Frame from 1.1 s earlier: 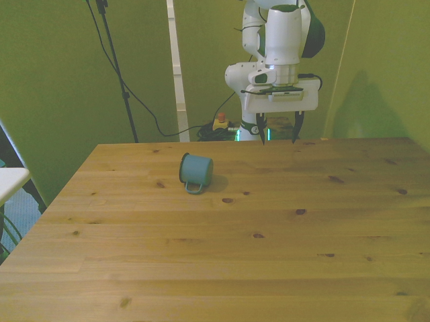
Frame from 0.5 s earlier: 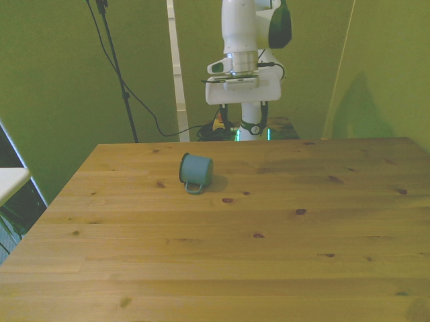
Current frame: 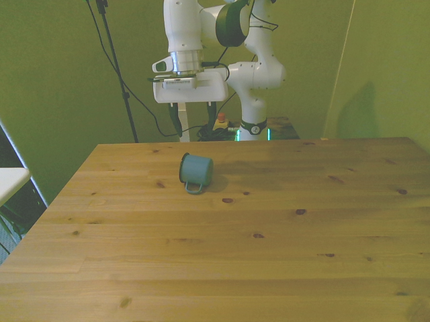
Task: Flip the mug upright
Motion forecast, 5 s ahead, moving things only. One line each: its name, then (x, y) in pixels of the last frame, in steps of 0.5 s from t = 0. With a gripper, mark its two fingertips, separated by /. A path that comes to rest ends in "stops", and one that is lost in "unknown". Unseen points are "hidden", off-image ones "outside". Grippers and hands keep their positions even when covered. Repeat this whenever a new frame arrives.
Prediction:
teal enamel mug: (196, 171) (196, 171) (196, 171) (196, 171) (196, 171) (196, 171) (198, 172) (204, 173) (205, 167) (201, 156) (221, 160)
gripper: (182, 132)/(208, 132) (165, 147)/(189, 142) (186, 167)/(208, 155) (189, 166)/(210, 152) (201, 163)/(215, 142) (201, 163)/(214, 139) (206, 165)/(216, 144) (209, 163)/(214, 152) (208, 157)/(209, 155) (204, 139)/(204, 139) (232, 145)/(232, 144)

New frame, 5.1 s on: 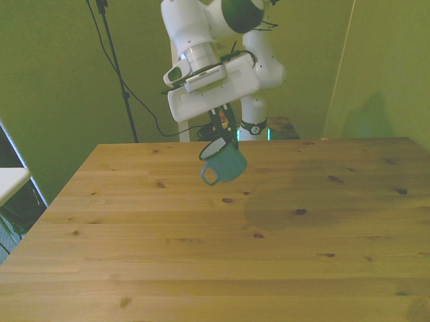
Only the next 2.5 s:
teal enamel mug: (224, 161) (213, 181) (218, 192) (221, 200) stops
gripper: (234, 149)/(234, 149) (225, 180)/(225, 180) (233, 187)/(233, 187) (237, 198)/(237, 198) (233, 198)/(239, 199) (223, 169)/(241, 172)

